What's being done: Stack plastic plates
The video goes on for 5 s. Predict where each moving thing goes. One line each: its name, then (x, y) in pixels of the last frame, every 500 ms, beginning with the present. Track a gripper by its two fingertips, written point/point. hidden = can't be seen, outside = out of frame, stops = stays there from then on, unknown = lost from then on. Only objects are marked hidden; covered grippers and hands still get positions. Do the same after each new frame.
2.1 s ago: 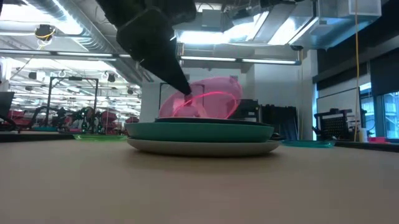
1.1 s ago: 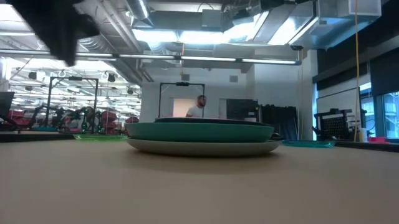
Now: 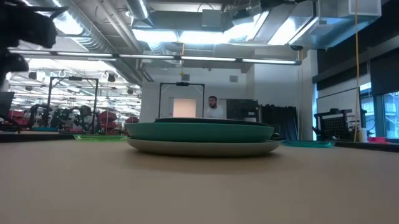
translucent orange plastic plate: hidden hidden hidden hidden hidden (35, 94) (126, 64) (182, 72) (199, 90) (209, 101) hidden
robot's left gripper: outside outside outside outside outside (16, 97)/(16, 97) (129, 52)/(129, 52) (174, 43)/(174, 43) (180, 83)/(180, 83) (180, 97)/(182, 96) (145, 65)/(148, 64)
robot's right gripper: outside outside outside outside outside outside outside outside outside outside outside/(238, 2)

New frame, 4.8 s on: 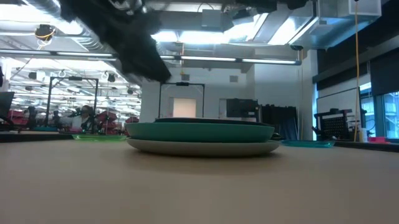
translucent green plastic plate: (100, 137) (100, 137) (100, 137) (100, 137) (100, 137) (98, 137) (107, 134) (117, 131) (140, 122) (170, 106) hidden
robot's left gripper: (169, 82)/(172, 79) (116, 78)/(119, 80) (106, 116)/(109, 119) (100, 132)/(102, 135) (99, 135)/(101, 138) (100, 136)/(102, 138) (98, 144)/(98, 144) (112, 137)/(112, 137) (144, 114)/(144, 114) (171, 86)/(171, 86) (190, 71)/(190, 71)

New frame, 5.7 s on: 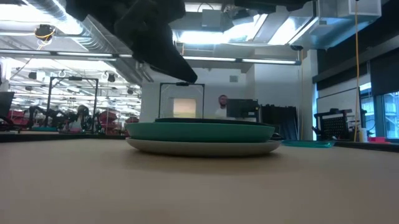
translucent blue plastic plate: (308, 144) (308, 144) (308, 144) (308, 144) (308, 144) (307, 144) (288, 137) (256, 125) (238, 124) (220, 122) (206, 121)
robot's left gripper: (195, 80)/(195, 79) (176, 56)/(173, 53) (138, 54)/(132, 50) (143, 58)/(139, 55) (144, 61)/(140, 57) (143, 59)/(139, 55) (142, 60)/(138, 55) (142, 60)/(138, 55) (142, 61)/(138, 56) (142, 59)/(138, 55) (145, 62)/(141, 58)
robot's right gripper: outside/(236, 3) outside/(233, 2) (265, 65)/(264, 64) (288, 116)/(292, 114) (291, 140)/(297, 140) (294, 149)/(299, 148) (294, 148)/(294, 148) (253, 116)/(253, 116) (225, 68)/(225, 68) (219, 90)/(219, 90) (222, 104)/(220, 104)

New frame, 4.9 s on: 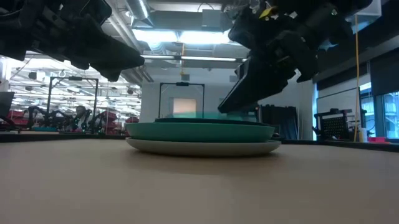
robot's left gripper: (143, 61)/(139, 56) (153, 58)/(151, 55) (138, 71)/(138, 71) (127, 77)/(127, 77) (124, 71)/(124, 71) (120, 73)/(120, 73) (116, 89)/(116, 89) (116, 90)/(116, 90) (116, 90)/(116, 90) (117, 91)/(117, 91) (115, 72)/(115, 72)
robot's right gripper: (222, 111)/(221, 111) (246, 71)/(240, 73) (272, 67)/(270, 70) (295, 66)/(295, 67) (314, 68)/(313, 68) (309, 71)/(308, 71) stops

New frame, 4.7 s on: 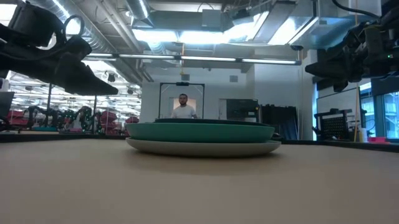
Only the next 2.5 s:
robot's left gripper: (117, 92)/(117, 92) (111, 62)/(111, 62) (107, 60)/(107, 60) stops

